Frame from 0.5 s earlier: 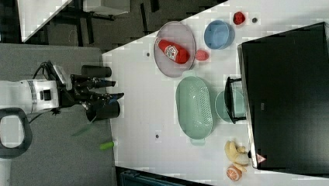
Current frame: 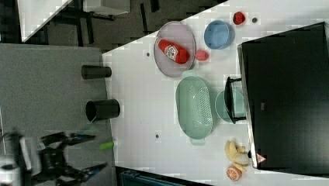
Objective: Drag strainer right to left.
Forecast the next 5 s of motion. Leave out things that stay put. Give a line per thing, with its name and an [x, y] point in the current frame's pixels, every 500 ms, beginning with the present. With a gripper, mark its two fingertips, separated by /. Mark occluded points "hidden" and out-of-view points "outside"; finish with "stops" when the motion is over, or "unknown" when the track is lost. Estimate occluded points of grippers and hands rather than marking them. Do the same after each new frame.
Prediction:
green oval strainer: [195, 107] [195, 107] [195, 107] [194, 108] [193, 108] [190, 108] [182, 110] [173, 111] [158, 115] [153, 113] [148, 112]
black robot gripper: [96, 137]/[107, 164] [130, 124]/[140, 148] [164, 111]/[172, 133] [178, 107]/[185, 127] [187, 105]/[192, 125] [192, 103]/[196, 123] [181, 104]/[184, 123] [171, 105]/[172, 124] [161, 107]/[163, 125] [155, 107]/[157, 124] [149, 106]/[150, 123]

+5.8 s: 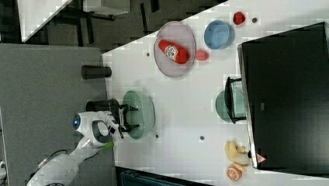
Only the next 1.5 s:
black robot gripper: [138, 109]/[140, 125] [125, 99]/[130, 121] [112, 90]/[121, 117] [98, 81]/[111, 112]

